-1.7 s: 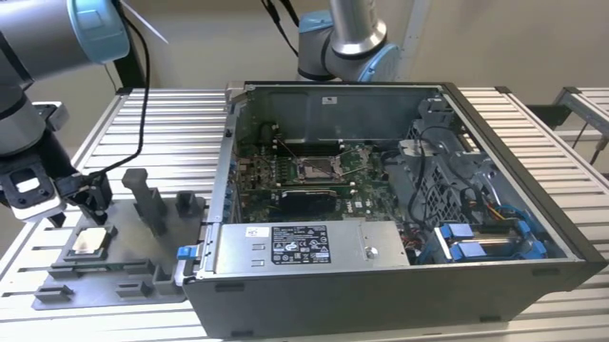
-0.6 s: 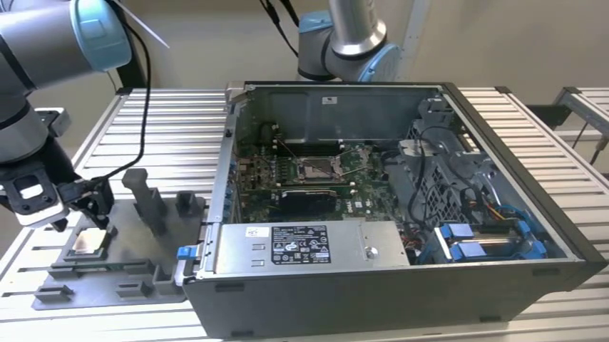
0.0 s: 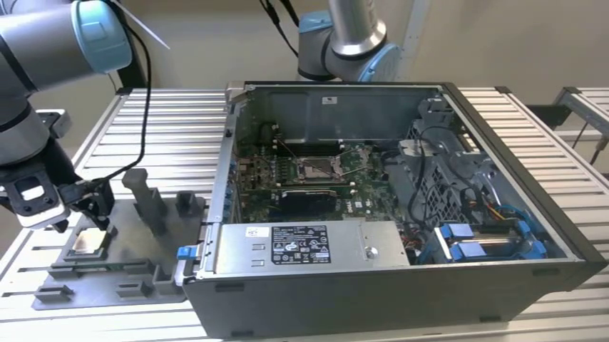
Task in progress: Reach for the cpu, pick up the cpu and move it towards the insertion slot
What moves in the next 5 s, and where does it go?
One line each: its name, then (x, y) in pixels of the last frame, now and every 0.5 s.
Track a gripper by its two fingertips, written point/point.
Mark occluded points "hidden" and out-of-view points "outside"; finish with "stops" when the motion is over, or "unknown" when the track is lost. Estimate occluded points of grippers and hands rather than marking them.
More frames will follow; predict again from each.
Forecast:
gripper: (106, 221)/(48, 224) (107, 222)/(48, 225) (107, 222)/(49, 225) (108, 224)/(50, 227) (109, 226)/(51, 228) (110, 227)/(52, 230) stops

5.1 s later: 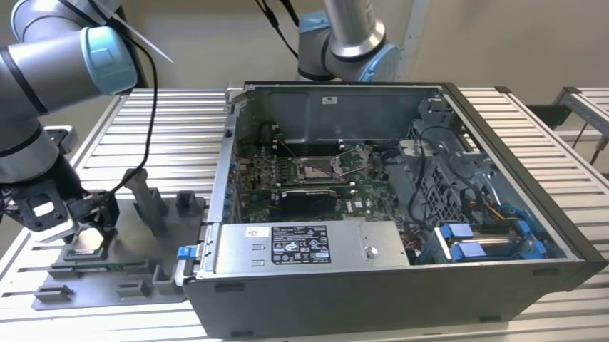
silver square CPU: (89, 241) (89, 241) (89, 241) (89, 241) (89, 241) (89, 241) (87, 239) (85, 238) (84, 236) (81, 233) (79, 230)
gripper: (111, 231)/(54, 234) (110, 232)/(54, 235) (111, 233)/(54, 236) (111, 234)/(54, 237) (111, 234)/(54, 237) (86, 239)/(86, 239) (86, 239)/(86, 239) (86, 239)/(86, 239) (83, 236)/(83, 236) (81, 232)/(81, 232) (79, 229)/(79, 229)

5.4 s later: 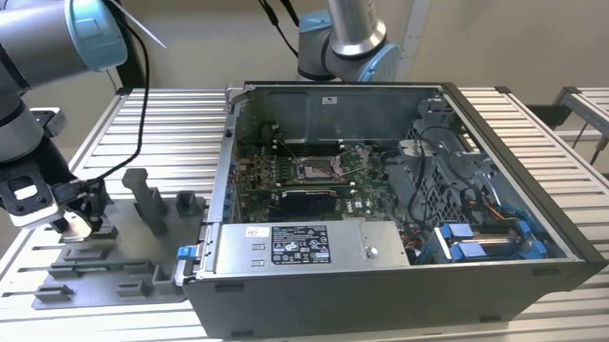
silver square CPU: (76, 228) (75, 226) (73, 224) (71, 222) (69, 220) (66, 216) (63, 213) (62, 211) (60, 209) (59, 208) (56, 206)
gripper: (77, 227)/(77, 227) (75, 225)/(75, 225) (74, 223)/(74, 223) (72, 221)/(72, 221) (70, 218)/(70, 218) (68, 215)/(68, 215) (66, 212)/(66, 212) (64, 210)/(64, 210) (62, 208)/(62, 208) (61, 205)/(61, 205) (59, 203)/(59, 203)

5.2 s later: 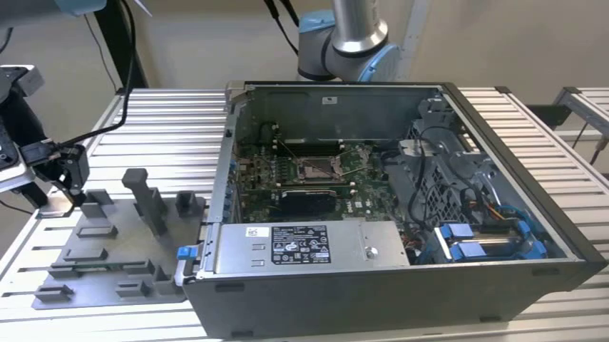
silver square CPU: (55, 205) (53, 202) (52, 201) (50, 199) (49, 197) (46, 193) (43, 190) (39, 186) (37, 183) (34, 180) (31, 177)
gripper: (59, 202)/(59, 202) (57, 200)/(57, 200) (55, 198)/(55, 198) (54, 196)/(54, 196) (52, 194)/(52, 194) (50, 191)/(50, 191) (48, 187)/(48, 187) (45, 184)/(45, 184) (43, 181)/(43, 181) (40, 178)/(40, 178) (38, 174)/(38, 174)

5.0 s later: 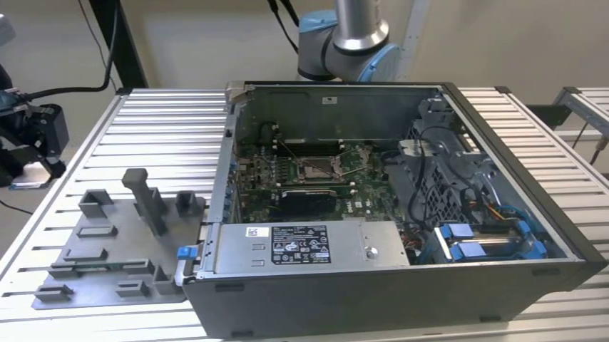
silver square CPU: (31, 177) (29, 174) (27, 172) (23, 168) (20, 164) (18, 161) (18, 160) (18, 160) (19, 160) (26, 159) (37, 159)
gripper: (38, 174)/(38, 174) (35, 171)/(35, 171) (34, 169)/(34, 169) (31, 166)/(31, 166) (28, 161)/(28, 161) (26, 158)/(26, 158) (25, 157)/(25, 157) (25, 157)/(25, 157) (26, 157)/(26, 157) (32, 157)/(32, 157) (44, 157)/(44, 157)

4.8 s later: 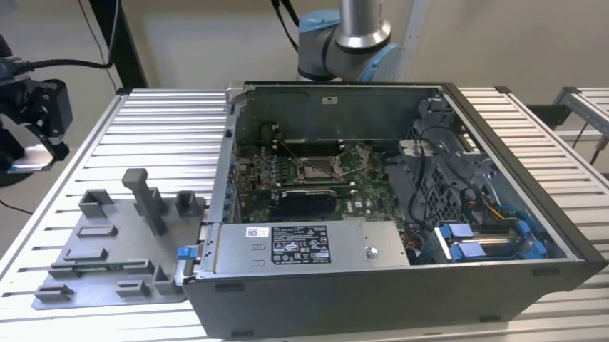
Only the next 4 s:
silver square CPU: (32, 159) (44, 159) (59, 158) (70, 158) (82, 157) (94, 157) (106, 157) (118, 156) (128, 156)
gripper: (39, 157)/(39, 157) (52, 157)/(52, 157) (65, 156)/(65, 156) (76, 156)/(76, 156) (87, 156)/(87, 156) (99, 156)/(99, 156) (111, 156)/(111, 156) (123, 155)/(123, 155) (134, 155)/(134, 155)

